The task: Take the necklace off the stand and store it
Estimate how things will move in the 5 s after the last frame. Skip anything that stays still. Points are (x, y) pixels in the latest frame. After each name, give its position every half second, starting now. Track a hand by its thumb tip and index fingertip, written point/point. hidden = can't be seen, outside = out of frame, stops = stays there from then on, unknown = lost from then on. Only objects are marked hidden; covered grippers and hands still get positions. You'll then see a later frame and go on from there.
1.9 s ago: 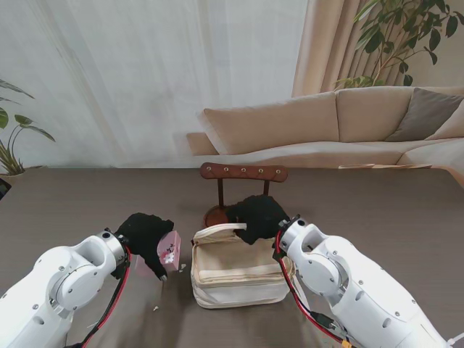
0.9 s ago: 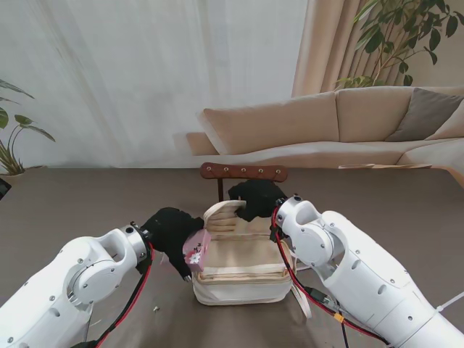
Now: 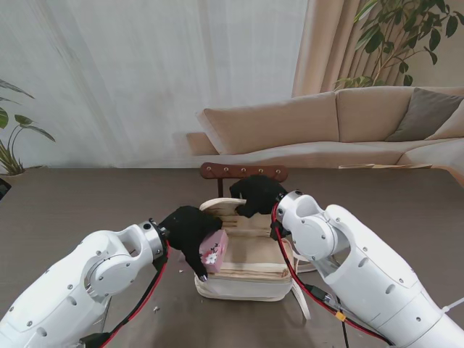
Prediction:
pink floral jewelry box: (207, 251) (221, 246) (227, 252) (227, 256) (226, 259) (221, 261) (231, 258) (239, 256) (242, 257) stops
left hand: (204, 279)/(220, 223) (218, 272)/(236, 218) (220, 280)/(241, 225) (220, 284)/(243, 228) (217, 287)/(242, 231) (213, 290)/(237, 233) (223, 285)/(247, 230) (232, 283)/(255, 229) (235, 283)/(258, 231) (237, 281)/(260, 233) (244, 269)/(263, 231)

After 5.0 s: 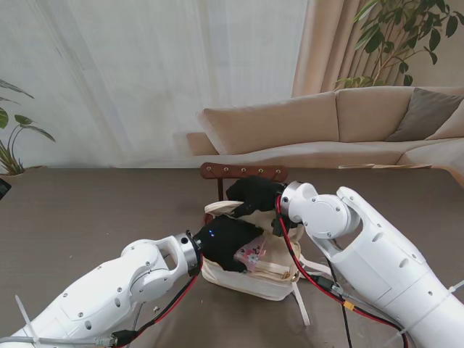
pink floral jewelry box: (244, 254) (243, 253) (242, 254) (241, 255) (240, 256) (239, 255) (239, 255) (237, 260) stops
white zippered bag: (251, 253) (249, 252) (249, 252) (248, 252) (247, 253) (246, 256) (246, 258) (245, 262) stops
left hand: (244, 269)/(263, 231) (244, 266)/(263, 231) (243, 265)/(262, 236) (239, 265)/(258, 236) (232, 259)/(248, 232) (219, 246)/(232, 218) (206, 233)/(218, 205) (185, 236)/(191, 211) (181, 241)/(183, 222) (188, 245)/(192, 223) (194, 249)/(200, 223)
right hand: (232, 215)/(227, 195) (231, 215)/(226, 195) (231, 215)/(225, 196) (230, 215)/(225, 196) (229, 218)/(224, 198) (229, 223)/(223, 205) (228, 229)/(221, 211) (225, 242)/(220, 227) (220, 252)/(216, 244) (223, 257)/(215, 240) (226, 262)/(215, 236)

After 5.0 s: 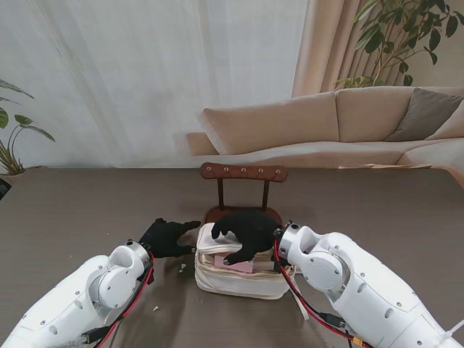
left hand: (194, 249)/(200, 223) (197, 249)/(204, 223) (199, 247)/(208, 223) (200, 244)/(207, 225) (199, 240)/(204, 227) (197, 236)/(200, 230) (198, 243)/(207, 221) (201, 240)/(211, 215) (203, 236)/(212, 218) (202, 236)/(205, 225) (202, 233)/(206, 224)
right hand: (226, 262)/(215, 236) (230, 261)/(216, 234) (233, 260)/(217, 233) (235, 259)/(218, 234) (237, 259)/(220, 235) stops

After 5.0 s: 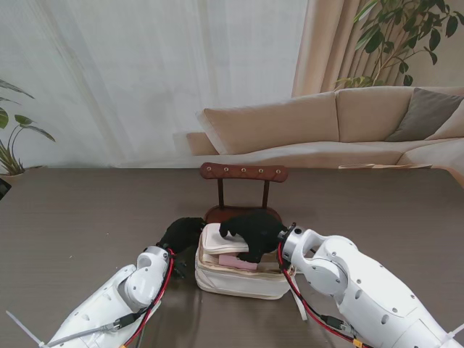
left hand: (202, 233)/(206, 224) (199, 236)/(201, 228) (194, 246)/(194, 236) (196, 243)/(197, 234) (195, 239)/(200, 231) (196, 238)/(201, 231) (196, 240)/(200, 231) (189, 250)/(193, 236) (189, 253)/(193, 238) (186, 260)/(190, 246) (184, 267)/(188, 253)
right hand: (239, 257)/(223, 235) (239, 257)/(223, 235) (239, 257)/(223, 235) (237, 256)/(223, 235) (234, 259)/(223, 237) (234, 260)/(223, 238) (234, 260)/(223, 239) (232, 273)/(220, 244) (233, 271)/(220, 246) (233, 264)/(221, 247) (234, 262)/(222, 248)

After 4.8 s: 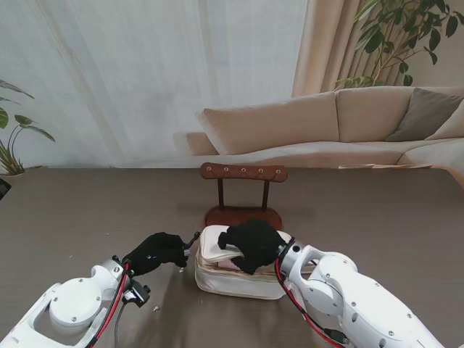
left hand: (183, 265)/(188, 251) (184, 270)/(188, 256) (184, 276)/(188, 264) (187, 289)/(193, 277) (194, 300)/(200, 289) (209, 304)/(216, 292) (219, 308)/(227, 295) (219, 311)/(228, 298) (230, 309)/(239, 293) (242, 305)/(251, 289) (238, 306)/(247, 289)

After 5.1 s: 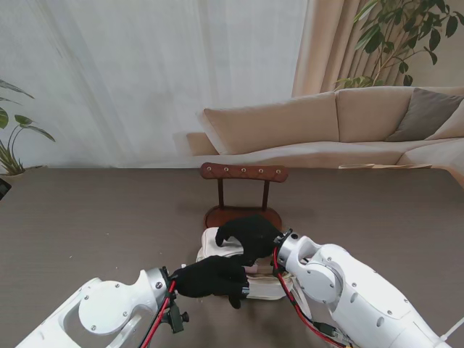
white zippered bag: (246, 263) (246, 263) (246, 262) (246, 262) (245, 262) (223, 268) (203, 270) (193, 267) (192, 264) stops
left hand: (237, 307)/(246, 290) (230, 309)/(239, 292) (220, 314)/(230, 298) (216, 316)/(226, 300) (209, 316)/(221, 300) (198, 314)/(210, 298) (181, 304)/(194, 289) (168, 290)/(183, 277) (159, 288)/(174, 277) (153, 290)/(169, 278) (154, 282)/(170, 272)
right hand: (232, 260)/(219, 244) (235, 268)/(220, 247) (249, 246)/(246, 228) (275, 239)/(279, 227) (278, 247)/(287, 235) (261, 259)/(270, 248) (243, 267)/(251, 256) (231, 278)/(237, 265) (228, 264)/(231, 254) (217, 253)/(220, 242) (210, 257)/(212, 242)

